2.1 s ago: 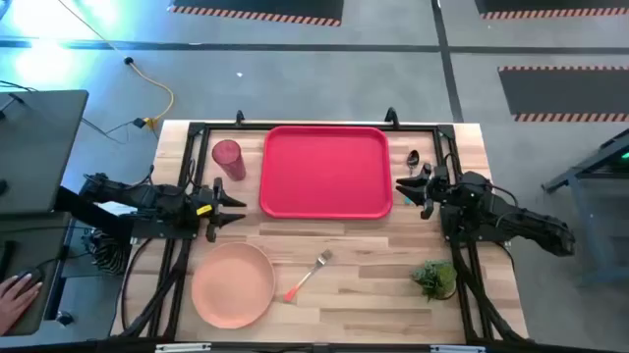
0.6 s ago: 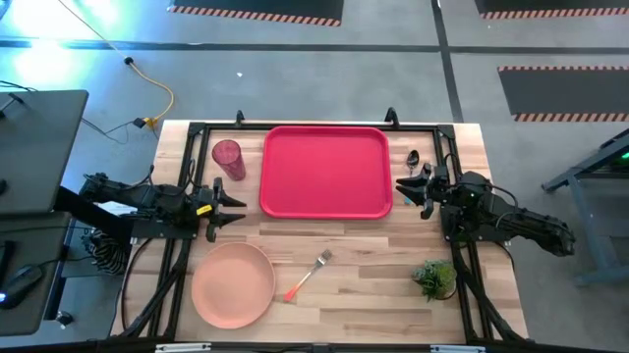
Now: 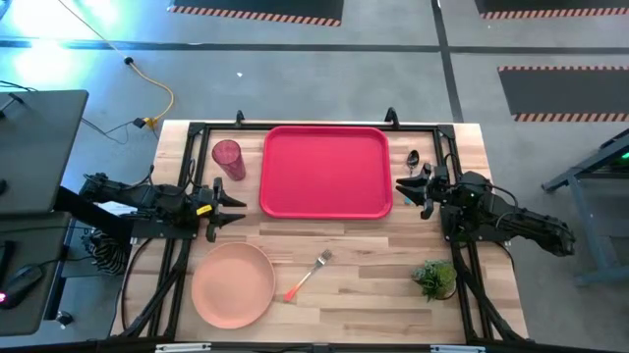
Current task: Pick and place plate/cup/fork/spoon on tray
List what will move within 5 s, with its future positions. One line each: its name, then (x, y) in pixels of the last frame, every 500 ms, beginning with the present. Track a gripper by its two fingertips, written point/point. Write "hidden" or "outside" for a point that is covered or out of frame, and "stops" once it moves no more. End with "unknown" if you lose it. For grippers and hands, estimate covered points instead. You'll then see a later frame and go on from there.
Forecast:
robot's left gripper: (247, 207)/(246, 216) (247, 206)/(246, 215) (246, 199)/(247, 204) (245, 194)/(243, 197) (237, 176)/(236, 180) (225, 157)/(225, 164) (228, 142)/(234, 149) (242, 127)/(250, 136) (241, 119)/(249, 128) (228, 128)/(237, 134) (223, 128)/(232, 133)
robot's right gripper: (396, 187)/(396, 182) (396, 187)/(396, 182) (396, 187)/(396, 182) (396, 187)/(396, 182) (396, 186)/(396, 182) (397, 180)/(397, 177) (399, 173)/(399, 171) stops

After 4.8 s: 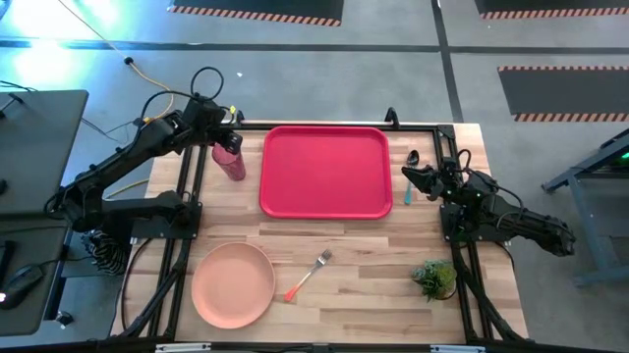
translucent pink cup: (229, 160) (229, 160) (229, 160) (229, 160) (230, 159) (232, 157) (235, 155) (244, 146) (260, 128) (273, 119) (276, 126)
robot's left gripper: (225, 129)/(234, 134) (226, 130)/(233, 138) (214, 140)/(223, 146) (209, 141)/(219, 145) (210, 147)/(220, 150) (214, 148)/(219, 150) (215, 148)/(216, 148) (232, 138)/(232, 138) (249, 111)/(249, 111) (255, 110)/(255, 110) (261, 112)/(261, 112)

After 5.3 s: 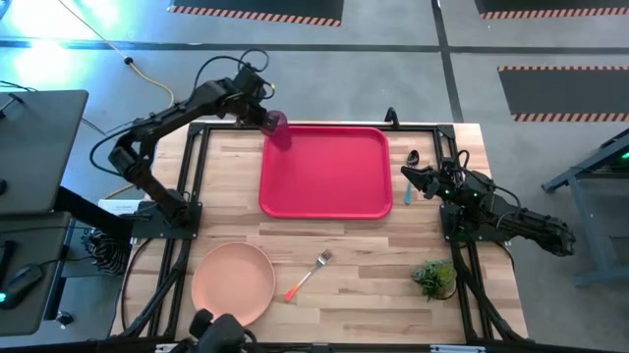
robot's left gripper: (264, 119)/(264, 119) (266, 125)/(266, 125) (264, 125)/(267, 126) (266, 124)/(271, 126) (266, 121)/(272, 123) (259, 108)/(265, 111) (249, 103)/(254, 107) stops
robot's right gripper: (401, 170)/(401, 168) (401, 170)/(401, 169) (399, 172)/(399, 171) (399, 172)/(399, 171) (399, 172)/(399, 171) (405, 164)/(404, 163) (424, 147)/(424, 146) (418, 153)/(423, 153) (409, 175)/(416, 176) (412, 183)/(418, 185) (412, 172)/(418, 174)

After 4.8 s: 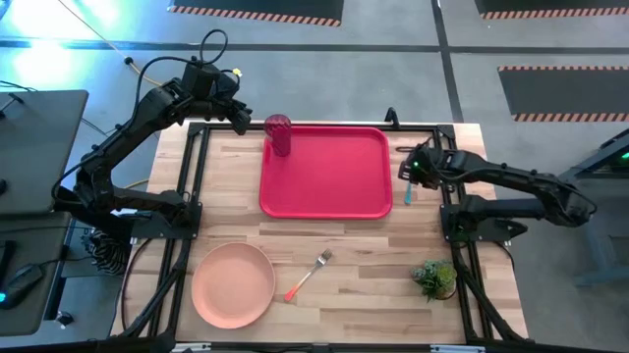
spoon with blue handle: (411, 176) (411, 176) (411, 176) (410, 176) (406, 173) (395, 161) (382, 141) (385, 152) (377, 169) (376, 175) (375, 179)
robot's right gripper: (412, 178)/(418, 180) (410, 174)/(416, 175) (406, 176)/(412, 177) (408, 177)/(409, 177) (405, 176)/(405, 176) (391, 157)/(391, 157) (382, 135)/(382, 135) (382, 150)/(382, 150) (375, 169)/(375, 169) (374, 176)/(374, 176) (373, 180)/(373, 180)

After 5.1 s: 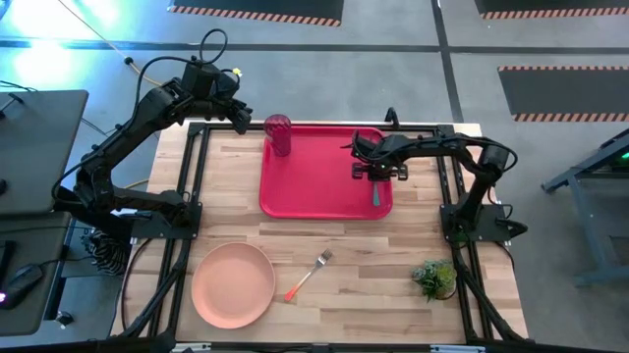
robot's left gripper: (246, 105)/(251, 110) (246, 105)/(251, 110) (244, 104)/(250, 109) (248, 128)/(252, 133) (245, 169)/(247, 175) (245, 194)/(245, 202) (246, 215)/(246, 223) (244, 230)/(245, 237) (245, 234)/(246, 241) (240, 239)/(241, 247) (239, 244)/(240, 249)
robot's right gripper: (373, 180)/(373, 180) (371, 179)/(375, 179) (370, 171)/(374, 171) (369, 146)/(373, 146) (377, 134)/(380, 134) (375, 138)/(378, 137) stops

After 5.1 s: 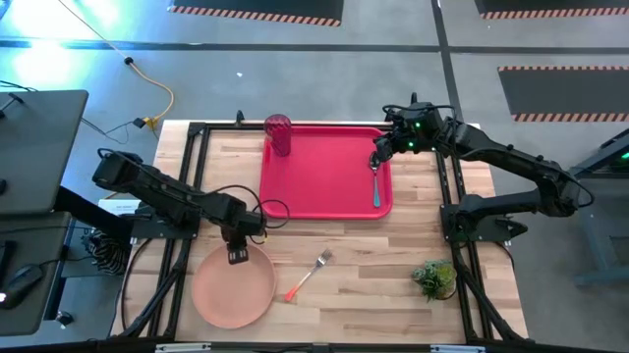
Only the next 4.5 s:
round peach plate: (234, 285) (257, 279) (286, 249) (310, 213) (324, 187) (323, 181) (321, 176) stops
robot's left gripper: (240, 245)/(240, 248) (242, 250)/(242, 250) (255, 231)/(255, 231) (277, 202)/(277, 202) (289, 189)/(289, 189) (290, 185)/(290, 185) (289, 182)/(289, 182) stops

